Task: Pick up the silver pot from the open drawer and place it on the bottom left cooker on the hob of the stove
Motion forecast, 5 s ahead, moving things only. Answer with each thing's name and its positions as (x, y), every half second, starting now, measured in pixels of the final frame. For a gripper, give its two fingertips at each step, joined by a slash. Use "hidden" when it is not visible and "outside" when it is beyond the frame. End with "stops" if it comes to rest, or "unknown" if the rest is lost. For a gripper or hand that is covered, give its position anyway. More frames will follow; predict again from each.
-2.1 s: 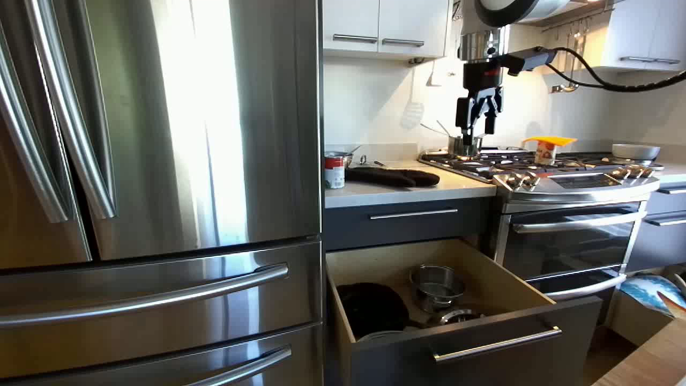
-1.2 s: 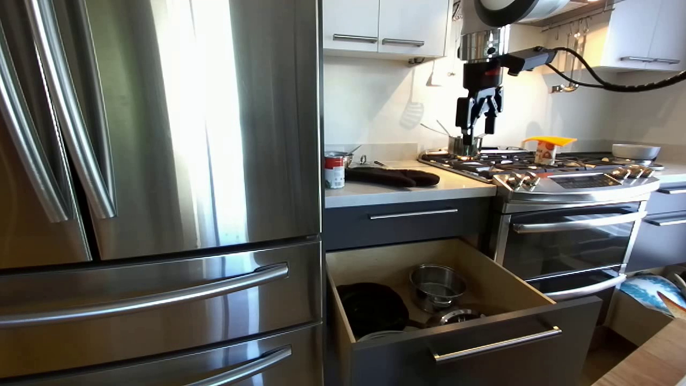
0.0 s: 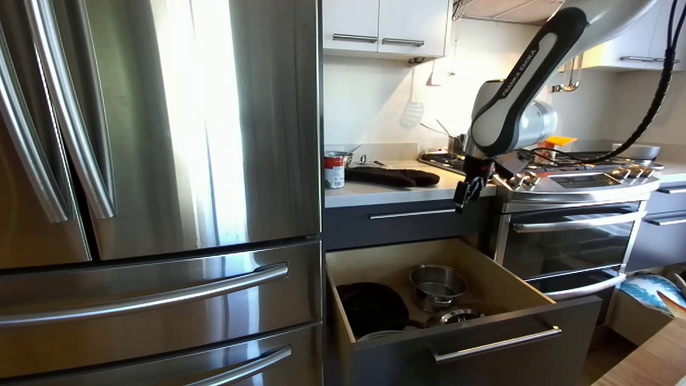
gripper: (473, 201)/(460, 212) (470, 232)/(453, 243) (470, 238)/(452, 247) (465, 245)/(448, 254) (464, 266)/(446, 276) (448, 278)/(430, 287) (437, 284)/(421, 292) (428, 289)/(420, 293) (425, 292)/(419, 296) stops

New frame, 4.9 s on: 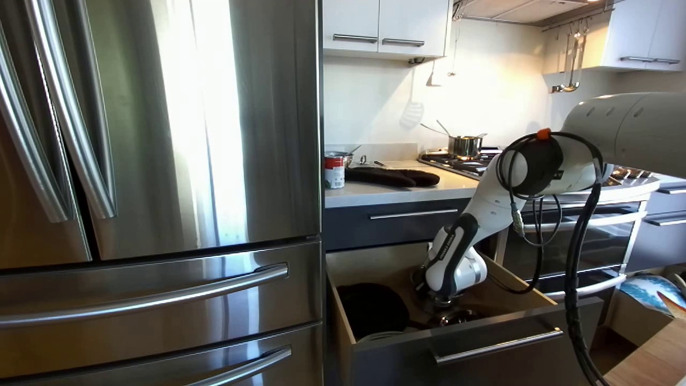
silver pot: (437, 288) (441, 287) (445, 286) (449, 285) (453, 283) (460, 284) (466, 286) (468, 277) (473, 255) (477, 232) (481, 209)
gripper: (422, 296)/(420, 297) (423, 292)/(422, 293) (426, 288)/(425, 289) (429, 287)/(428, 289) (432, 284)/(430, 285) (436, 285)/(434, 287) (441, 288)/(440, 289) (450, 277)/(449, 278) (464, 261)/(463, 261) (469, 233)/(468, 233) (470, 199)/(470, 199)

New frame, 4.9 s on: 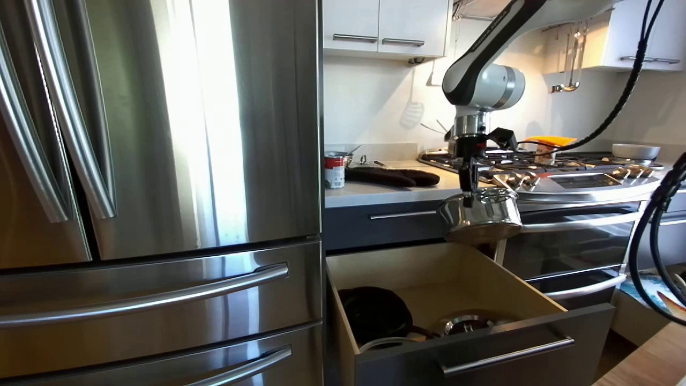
silver pot: (480, 216) (484, 191) (486, 172) (489, 157) (513, 150) (531, 145) (528, 148) (515, 147) (506, 146) (507, 147) (501, 151)
gripper: (470, 207)/(469, 207) (474, 180)/(473, 180) (472, 163)/(471, 163) (473, 153)/(472, 153) (496, 142)/(494, 143) (503, 138)/(500, 139) (501, 143)/(499, 144) (488, 149)/(486, 150) (487, 140)/(485, 141) (494, 143)/(493, 144) (490, 148)/(489, 148)

